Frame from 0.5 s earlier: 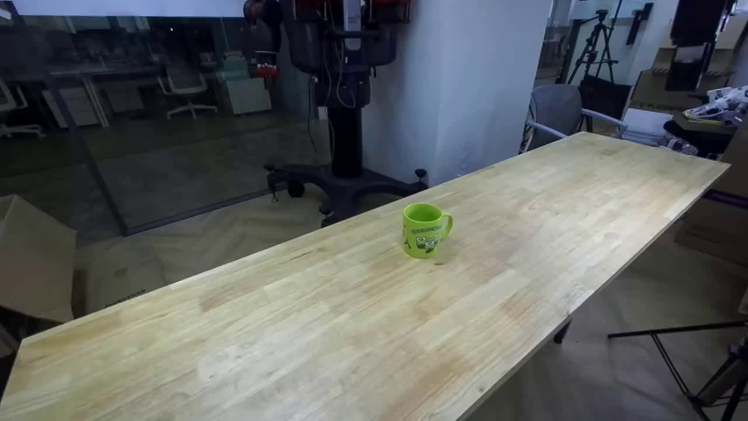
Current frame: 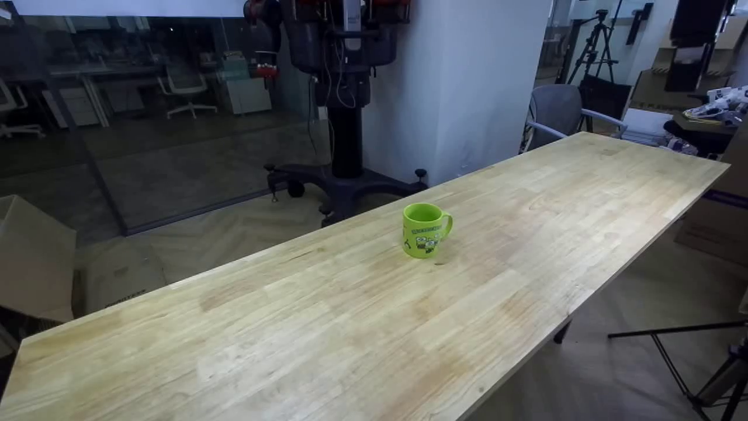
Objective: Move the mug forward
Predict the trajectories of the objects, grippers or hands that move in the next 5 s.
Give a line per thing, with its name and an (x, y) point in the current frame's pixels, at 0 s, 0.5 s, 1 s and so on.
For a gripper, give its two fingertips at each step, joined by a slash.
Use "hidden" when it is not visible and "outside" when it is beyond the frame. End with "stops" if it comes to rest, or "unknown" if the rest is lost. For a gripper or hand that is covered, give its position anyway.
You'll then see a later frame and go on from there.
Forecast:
gripper: (689, 72)/(677, 88) (688, 73)/(677, 88) (601, 60)/(575, 73) (522, 69)/(494, 83) (501, 81)/(477, 95) (477, 138)/(460, 149) (473, 144)/(458, 157) (441, 168)/(436, 187) (412, 194)/(408, 213) (412, 198)/(408, 218) (418, 213)/(413, 233)

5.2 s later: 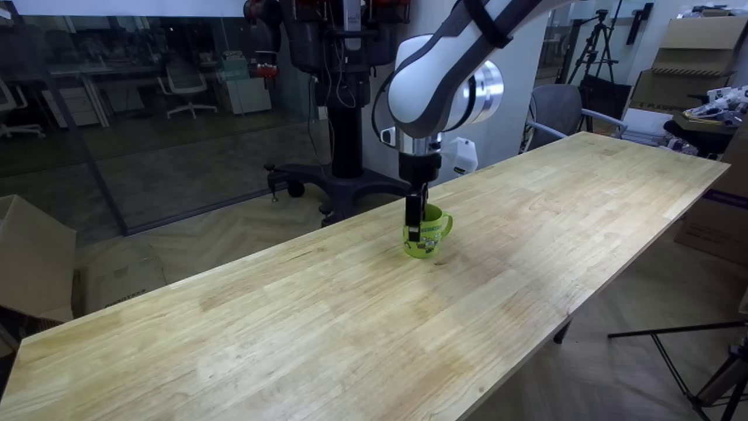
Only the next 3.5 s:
green cartoon mug: (424, 230) (424, 230) (430, 236) (440, 246) (463, 270) (471, 279) (473, 284) (476, 288)
gripper: (419, 220)/(414, 240) (423, 233)/(419, 247) (422, 238)/(421, 241) (435, 250)/(435, 252) (465, 278)/(465, 282) (466, 291)/(466, 295) (475, 286)/(473, 301) (487, 258)/(480, 290)

